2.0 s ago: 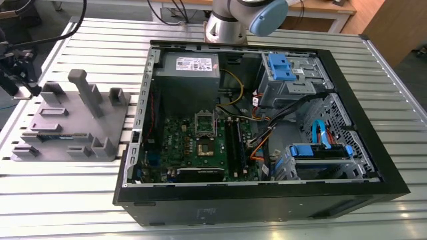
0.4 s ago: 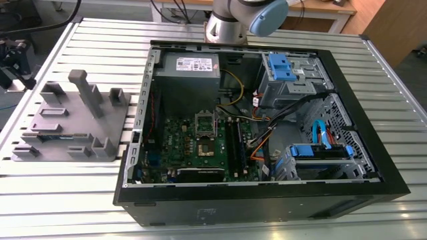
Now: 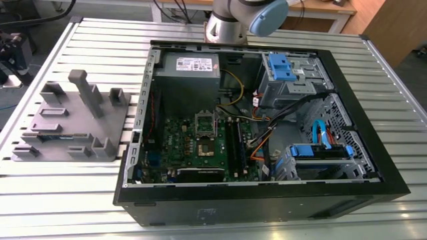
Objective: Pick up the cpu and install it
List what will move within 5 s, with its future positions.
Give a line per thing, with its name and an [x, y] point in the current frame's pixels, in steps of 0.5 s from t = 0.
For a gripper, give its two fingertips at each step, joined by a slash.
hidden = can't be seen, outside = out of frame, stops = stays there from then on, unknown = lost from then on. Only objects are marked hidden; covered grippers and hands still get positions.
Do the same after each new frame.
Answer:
silver CPU chip: [13, 81] [8, 77] [6, 74] [5, 73] [5, 72] [5, 72] [5, 72] [7, 72] [10, 73] [12, 72] [15, 71]
gripper: [30, 99]/[10, 100] [24, 93]/[4, 93] [24, 92]/[3, 92] [23, 91]/[2, 91] [22, 90]/[1, 90] [22, 90]/[1, 90] [22, 90]/[1, 90] [24, 90]/[3, 90] [28, 90]/[8, 90] [34, 89]/[13, 90] [34, 89]/[13, 89]

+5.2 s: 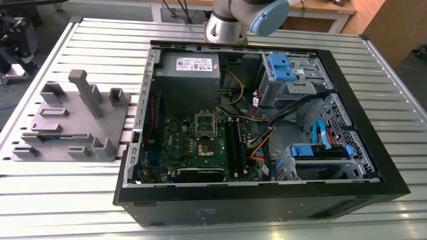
silver CPU chip: [16, 71] [11, 65] [8, 61] [8, 61] [9, 61] [9, 61] [9, 61] [12, 61] [15, 61] [20, 61] [26, 61]
gripper: [33, 87]/[12, 88] [29, 82]/[7, 82] [26, 78]/[4, 79] [26, 78]/[4, 79] [27, 78]/[5, 79] [28, 78]/[6, 79] [28, 78]/[6, 79] [30, 78]/[8, 79] [33, 78]/[11, 79] [37, 78]/[16, 79] [42, 78]/[21, 78]

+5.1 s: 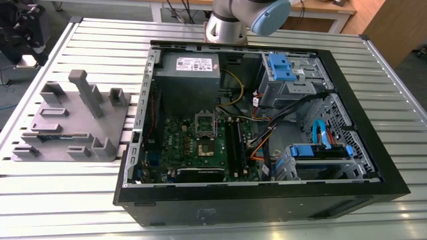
silver CPU chip: [27, 61] [32, 62] [37, 62] [42, 62] [47, 62] [53, 63] [60, 63] [66, 63] [72, 63] [78, 63] [84, 63]
gripper: [43, 78]/[22, 78] [49, 78]/[27, 78] [54, 78]/[32, 78] [59, 77]/[37, 78] [64, 77]/[42, 78] [69, 77]/[48, 78] [74, 77]/[53, 78] [80, 77]/[59, 78] [86, 77]/[65, 78] [92, 77]/[71, 77] [99, 77]/[78, 77]

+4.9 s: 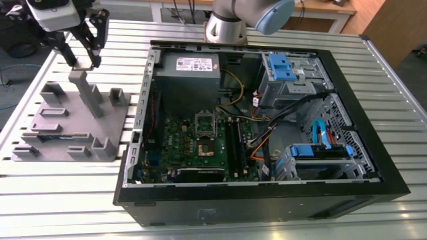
silver CPU chip: [83, 63] [90, 64] [97, 64] [104, 64] [111, 65] [119, 65] [127, 65] [134, 65] [141, 65] [149, 65] [156, 66]
gripper: [98, 77]/[77, 77] [104, 77]/[83, 77] [111, 76]/[90, 77] [117, 76]/[97, 77] [124, 76]/[103, 77] [130, 76]/[110, 77] [137, 76]/[117, 76] [145, 76]/[125, 76] [152, 76]/[132, 76] [160, 75]/[140, 76] [167, 75]/[147, 76]

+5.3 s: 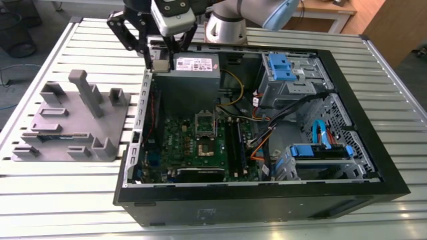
silver CPU chip: [160, 66] [167, 66] [174, 66] [181, 67] [186, 67] [188, 67] [188, 67] [189, 69] [189, 72] [189, 74] [190, 77]
gripper: [171, 75]/[151, 76] [178, 75]/[158, 76] [184, 75]/[165, 76] [191, 75]/[171, 75] [197, 75]/[178, 75] [199, 75]/[179, 75] [199, 75]/[180, 76] [200, 77]/[180, 77] [200, 79]/[180, 80] [200, 82]/[181, 82] [201, 85]/[181, 85]

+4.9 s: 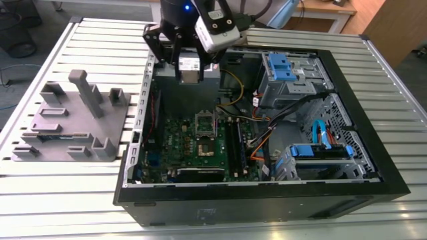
silver CPU chip: [189, 77] [191, 80] [191, 83] [193, 87] [193, 91] [195, 92] [196, 93] [198, 94] [199, 94] stops
gripper: [201, 84]/[181, 85] [202, 87]/[182, 88] [203, 90]/[183, 91] [205, 94]/[184, 94] [206, 97]/[185, 98] [207, 100]/[186, 101] [209, 100]/[189, 101] [213, 101]/[192, 101] stops

